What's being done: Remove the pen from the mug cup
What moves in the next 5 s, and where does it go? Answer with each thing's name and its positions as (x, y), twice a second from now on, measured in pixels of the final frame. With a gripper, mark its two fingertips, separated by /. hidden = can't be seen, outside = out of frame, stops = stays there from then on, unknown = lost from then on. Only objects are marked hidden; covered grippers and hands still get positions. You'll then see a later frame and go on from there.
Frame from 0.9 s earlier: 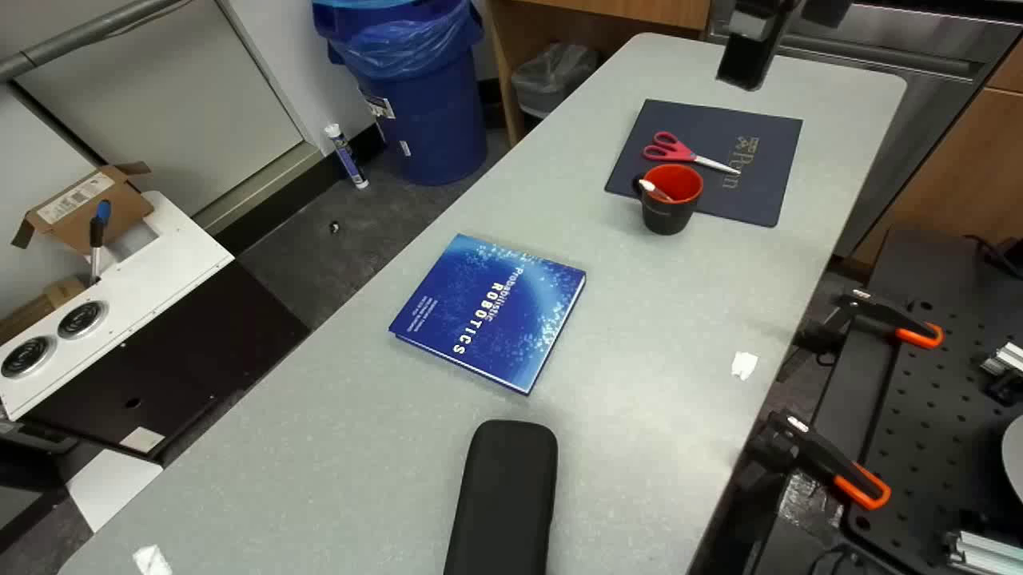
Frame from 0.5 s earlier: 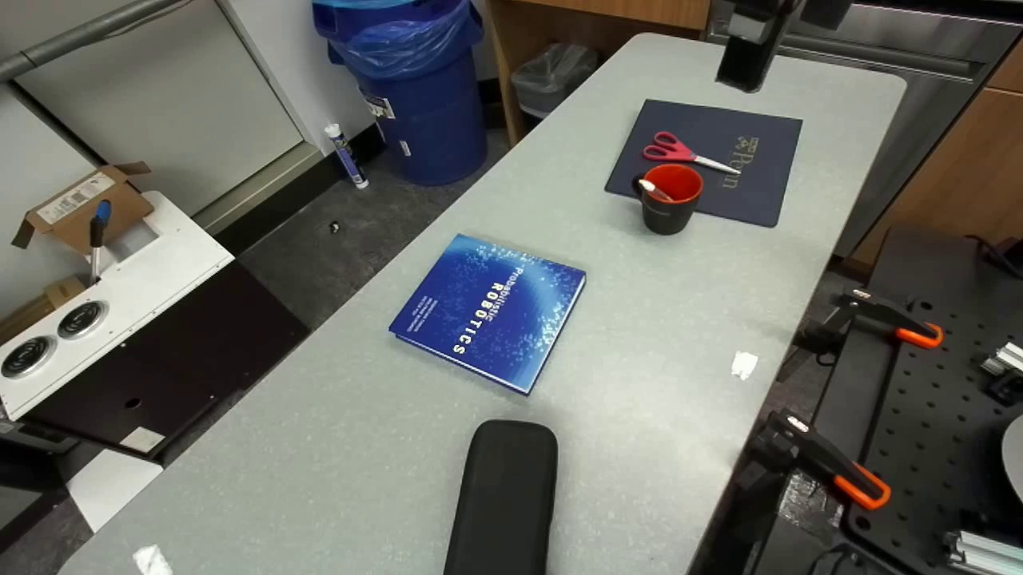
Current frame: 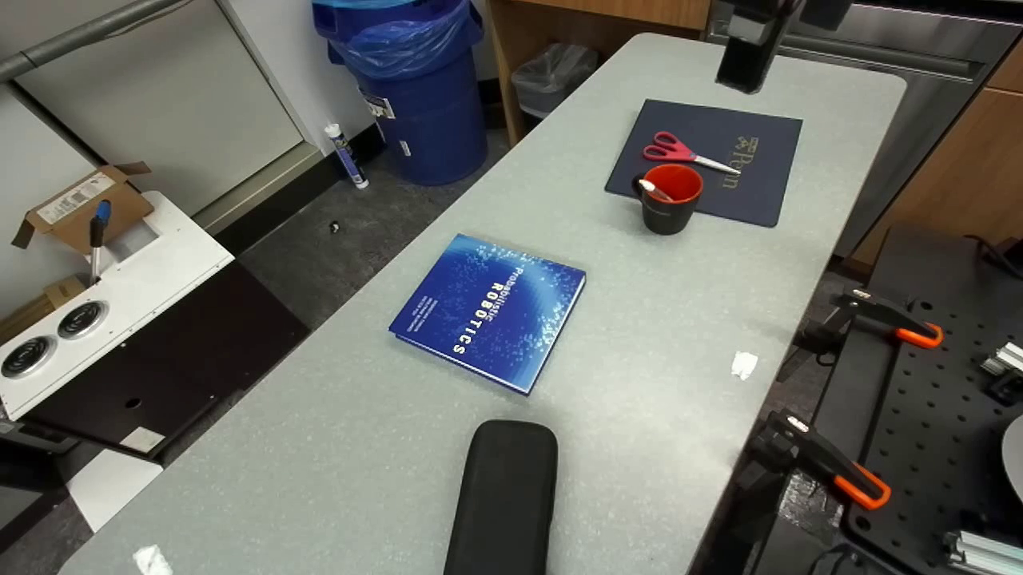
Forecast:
white pen: (660, 195) (660, 195) (660, 195) (660, 195) (660, 195) (660, 195) (660, 195) (663, 194) (673, 171) (658, 134) (607, 163)
black robot gripper: (750, 91)/(732, 80) (709, 125)/(701, 108) (697, 156)/(692, 134) (688, 184)/(687, 157) (657, 192)/(668, 165) (630, 193)/(657, 169) (622, 194)/(655, 176) (641, 185)/(651, 179) (661, 155)/(671, 151) (653, 110)/(665, 107) (596, 142)/(609, 137)

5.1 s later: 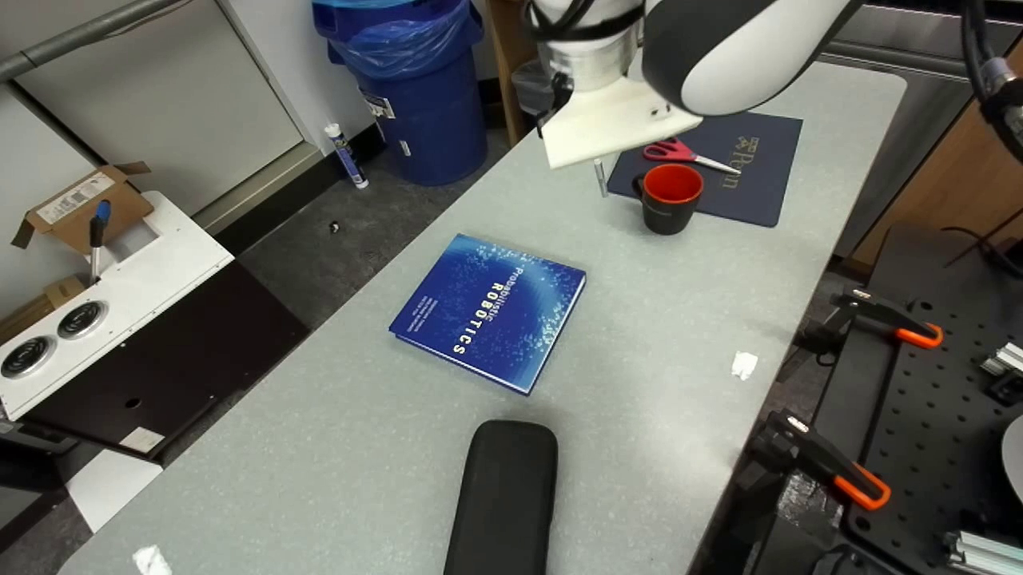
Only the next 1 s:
white pen: (599, 168) (598, 202) (596, 230)
black robot gripper: (588, 147)/(601, 142) (583, 183)/(595, 178) (569, 201)/(607, 187)

